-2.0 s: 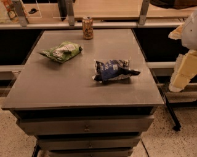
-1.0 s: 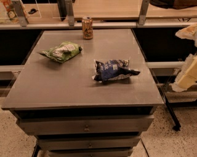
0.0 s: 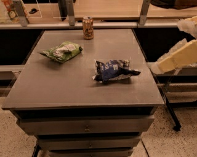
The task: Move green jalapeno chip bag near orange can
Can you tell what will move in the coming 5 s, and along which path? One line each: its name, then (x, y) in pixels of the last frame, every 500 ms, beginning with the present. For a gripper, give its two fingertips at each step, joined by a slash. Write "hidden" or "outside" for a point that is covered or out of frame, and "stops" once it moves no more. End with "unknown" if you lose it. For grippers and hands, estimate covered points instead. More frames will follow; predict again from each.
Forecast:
robot gripper with yellow fingers: (153, 69)/(179, 25) (150, 61)/(177, 34) (148, 58)/(176, 36) (140, 67)/(165, 41) (117, 84)/(136, 52) (93, 93)/(117, 56) (71, 88)/(100, 49) (68, 87)/(97, 49) (59, 84)/(88, 48) (56, 75)/(84, 45) (55, 68)/(80, 40)

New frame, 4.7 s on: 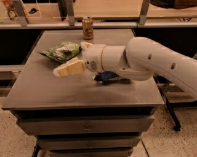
green jalapeno chip bag: (61, 52) (61, 52) (61, 52) (61, 52) (61, 52) (61, 52) (61, 52) (61, 52) (57, 53) (53, 53) (52, 48)
robot gripper with yellow fingers: (55, 72)/(82, 44) (55, 65)/(80, 38) (55, 58)/(77, 32) (51, 58)/(73, 32) (49, 57)/(70, 32) (53, 55)/(71, 32) (57, 57)/(72, 34) (58, 63)/(70, 39) (53, 62)/(60, 46) (49, 54)/(51, 47) (48, 43)/(49, 40)

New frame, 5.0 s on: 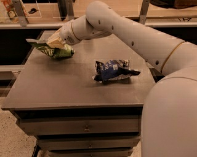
green jalapeno chip bag: (52, 48) (55, 44) (58, 39) (61, 33) (66, 29) (73, 29) (80, 29) (83, 31) (84, 33) (83, 34) (82, 35)
robot gripper with yellow fingers: (48, 43)/(49, 40) (52, 38)/(54, 35) (56, 32)/(58, 29) (60, 25)/(62, 22) (65, 21)/(67, 19) (72, 20)/(74, 18) (80, 21)/(82, 19) (82, 23)/(84, 20) (82, 25)/(83, 23) (81, 26)/(83, 23) (80, 27)/(82, 24)

